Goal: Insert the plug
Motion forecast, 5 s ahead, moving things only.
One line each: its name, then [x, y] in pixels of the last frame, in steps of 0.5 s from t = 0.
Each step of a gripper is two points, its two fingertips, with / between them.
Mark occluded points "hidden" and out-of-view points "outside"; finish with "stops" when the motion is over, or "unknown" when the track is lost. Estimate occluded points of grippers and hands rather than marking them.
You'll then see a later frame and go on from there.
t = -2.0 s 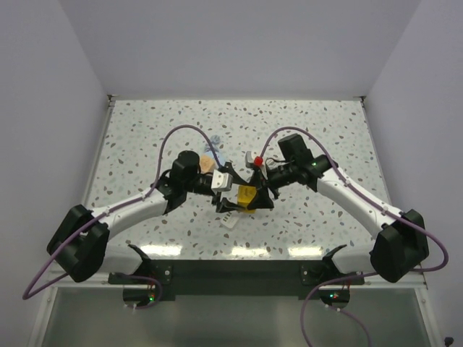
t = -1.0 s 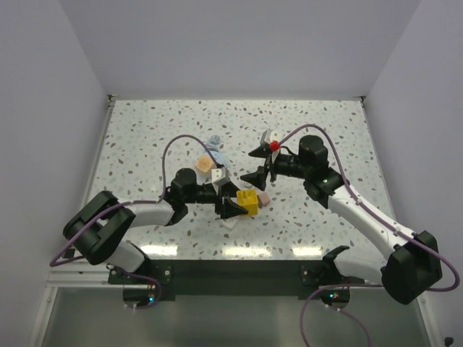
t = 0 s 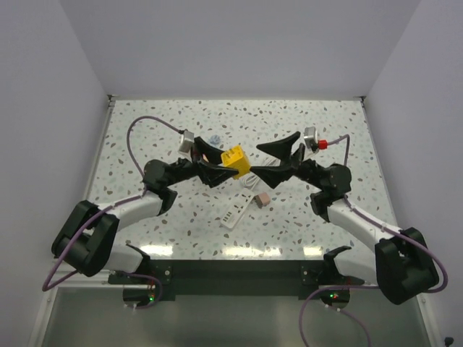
yellow cube plug adapter: [236, 161] [243, 157] [246, 156] [245, 160] [237, 167] [209, 185] [196, 189] [196, 189] [202, 189] [208, 188] [221, 184]
small pink plug: [263, 200] [263, 200] [263, 200] [263, 200] [264, 200] [273, 205] stops
robot's left gripper: [235, 156]/[238, 170] [243, 153]/[244, 168] [247, 151]/[249, 166] [246, 157]/[247, 174] [237, 156]/[241, 174] [227, 156]/[232, 168] [209, 153]/[222, 160] [188, 171]/[206, 173] [188, 180]/[206, 183] [192, 183]/[207, 186] [218, 177]/[229, 190]
robot's right gripper: [251, 167]/[257, 145] [250, 169]/[253, 149] [249, 169]/[251, 156] [251, 174]/[254, 158] [249, 169]/[255, 155] [256, 148]/[256, 148] [257, 150]/[257, 150] [256, 153]/[258, 151] [255, 155]/[258, 151] [254, 156]/[258, 152] [245, 167]/[253, 156]

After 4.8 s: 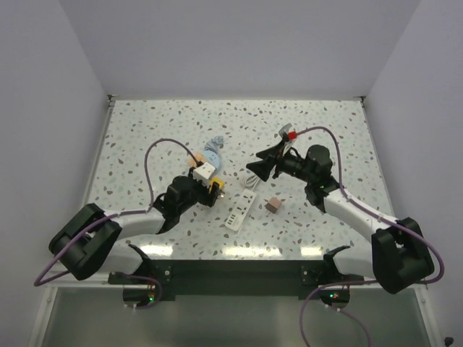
yellow cube plug adapter: [215, 187] [231, 180] [236, 179] [237, 178] [237, 172] [240, 178] [240, 178] [241, 178] [239, 168] [241, 168] [242, 170]
robot's left gripper: [208, 180]/[221, 189] [230, 171]/[238, 189] [236, 170]/[242, 189] [235, 167]/[243, 185] [223, 161]/[236, 185] [235, 174]/[239, 198] [241, 173]/[244, 194] [243, 176]/[244, 191] [239, 167]/[244, 183] stops
robot's right gripper: [247, 164]/[256, 154] [240, 172]/[246, 163] [237, 176]/[241, 166] [235, 176]/[237, 168] [237, 174]/[239, 162] [241, 182]/[241, 167] [241, 182]/[241, 167] [242, 184]/[242, 168] [241, 175]/[246, 160] [236, 164]/[248, 150] [231, 170]/[247, 155]

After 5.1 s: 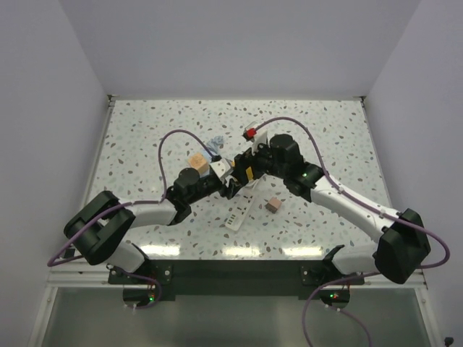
yellow cube plug adapter: [242, 170] [241, 168] [234, 156] [225, 154] [219, 152] [213, 151] stops
robot's left gripper: [237, 168]/[247, 181] [235, 165]/[245, 178] [218, 158]/[237, 175] [182, 160]/[207, 164] [175, 165]/[199, 167] [178, 161]/[201, 163] [180, 158]/[203, 162] [181, 157]/[203, 161] stops
robot's right gripper: [231, 171]/[247, 157] [233, 171]/[246, 160] [229, 160]/[242, 150] [220, 155]/[231, 145] [211, 152]/[222, 141] [208, 152]/[218, 141] [206, 151]/[215, 140] [205, 153]/[214, 142] stops

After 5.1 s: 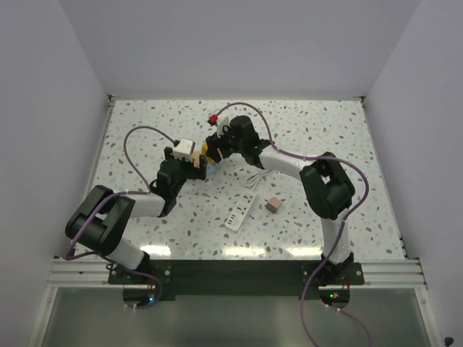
robot's left gripper: [184, 155]/[206, 161] [184, 155]/[206, 161] [185, 156]/[207, 162] [185, 155]/[207, 161] [185, 155]/[207, 161] [184, 154]/[206, 161] [177, 151]/[201, 156] [165, 151]/[189, 152] [168, 152]/[191, 154] [170, 157]/[192, 159] [173, 161]/[194, 163]

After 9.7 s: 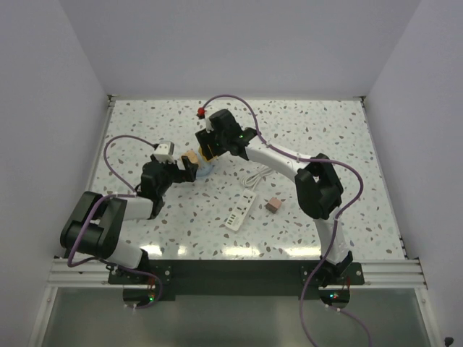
yellow cube plug adapter: [208, 151] [206, 152] [206, 154] [204, 153] [203, 152] [198, 148] [198, 147] [198, 147] [198, 146] stops
round blue socket: [202, 166] [202, 166] [202, 165] [201, 164] [199, 163] [195, 158] [194, 157] stops
orange cube adapter: [190, 159] [190, 159] [190, 159] [188, 158] [187, 157] [183, 152] stops
robot's left gripper: [176, 163]/[197, 164] [177, 162]/[197, 164] [177, 162]/[197, 164] [177, 162]/[198, 164] [178, 162]/[198, 164] [178, 161]/[198, 163] [164, 154]/[186, 152] [162, 148]/[182, 144] [174, 142]/[184, 141] [177, 139]/[183, 138] [180, 136]/[184, 136]
robot's right gripper: [205, 152]/[217, 144] [203, 152]/[216, 145] [203, 154]/[216, 147] [203, 154]/[216, 147] [200, 151]/[213, 145] [196, 147]/[208, 140] [195, 146]/[207, 139] [195, 146]/[207, 139] [194, 145]/[207, 138] [193, 144]/[206, 136] [192, 140]/[204, 133]

